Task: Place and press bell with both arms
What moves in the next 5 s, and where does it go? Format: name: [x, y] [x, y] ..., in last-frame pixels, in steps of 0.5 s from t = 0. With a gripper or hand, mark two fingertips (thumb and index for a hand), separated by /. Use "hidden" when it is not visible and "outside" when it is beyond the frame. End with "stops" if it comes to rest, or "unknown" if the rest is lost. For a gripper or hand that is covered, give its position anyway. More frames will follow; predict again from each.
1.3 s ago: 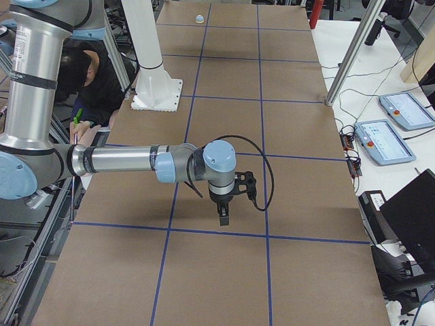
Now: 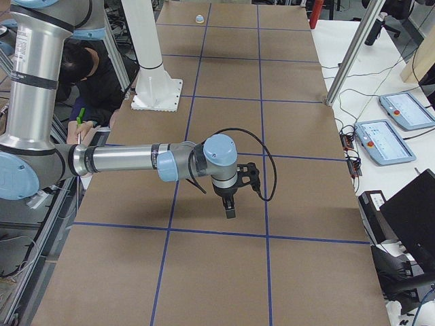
person's hand: [80, 128]/[76, 137] [80, 128]/[76, 136] [80, 127]/[77, 135] [81, 126]/[78, 134] [84, 126]/[84, 134] [87, 125]/[89, 133] stops
robot's left gripper: outside outside [232, 3]/[229, 8] [221, 14]/[218, 19] [210, 15]/[207, 21] [203, 17]/[199, 22] [199, 19]/[196, 24] stops
robot's right gripper: [226, 191]/[231, 214] [229, 188]/[235, 210] [230, 183]/[237, 205] stops

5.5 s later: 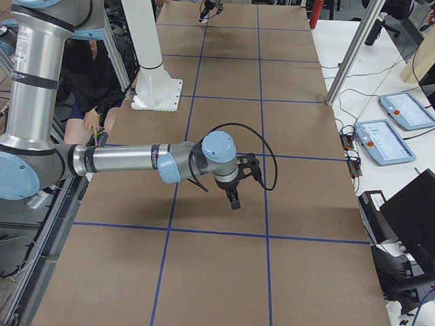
small white-blue bell: [203, 19] [220, 26] [237, 33] [246, 51] [250, 77] [244, 87] [239, 95] [238, 96] [238, 96] [238, 96] hidden
robot's left gripper: [201, 20]/[198, 24] [214, 23]/[211, 26] [232, 29]/[230, 34] [246, 46]/[245, 53] [248, 74]/[249, 81] [242, 87]/[242, 94] [236, 93]/[237, 100] [237, 91]/[237, 101] [248, 77]/[249, 86] [253, 42]/[253, 49] [255, 13]/[252, 19]
robot's right gripper: [229, 182]/[236, 204] [229, 182]/[236, 204] [229, 182]/[236, 204] [230, 182]/[237, 203] [230, 181]/[237, 203] [230, 180]/[237, 202] [230, 180]/[237, 202] [230, 180]/[237, 202] [237, 171]/[243, 193] [251, 146]/[254, 168] [255, 121]/[259, 141]

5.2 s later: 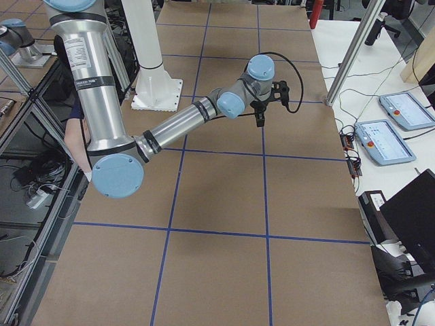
robot's left gripper: outside/[248, 6] outside outside outside outside outside outside outside outside outside outside
robot's right gripper: [256, 108]/[259, 127] [257, 87]/[260, 102] [245, 75]/[247, 88] [241, 79]/[243, 86] [241, 90]/[241, 90] [239, 93]/[239, 93] [238, 93]/[238, 93] [239, 89]/[239, 89] [245, 83]/[246, 85] [254, 83]/[256, 94] [261, 96]/[265, 110]

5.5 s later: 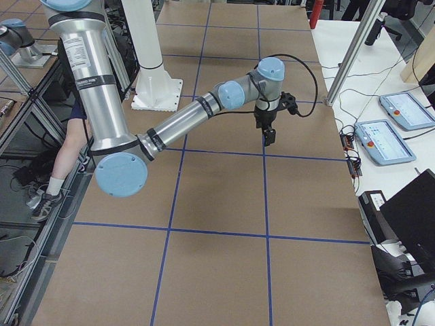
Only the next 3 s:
robot's right gripper: [258, 130]/[266, 146] [243, 167]/[251, 187] [228, 186]/[233, 209] stops

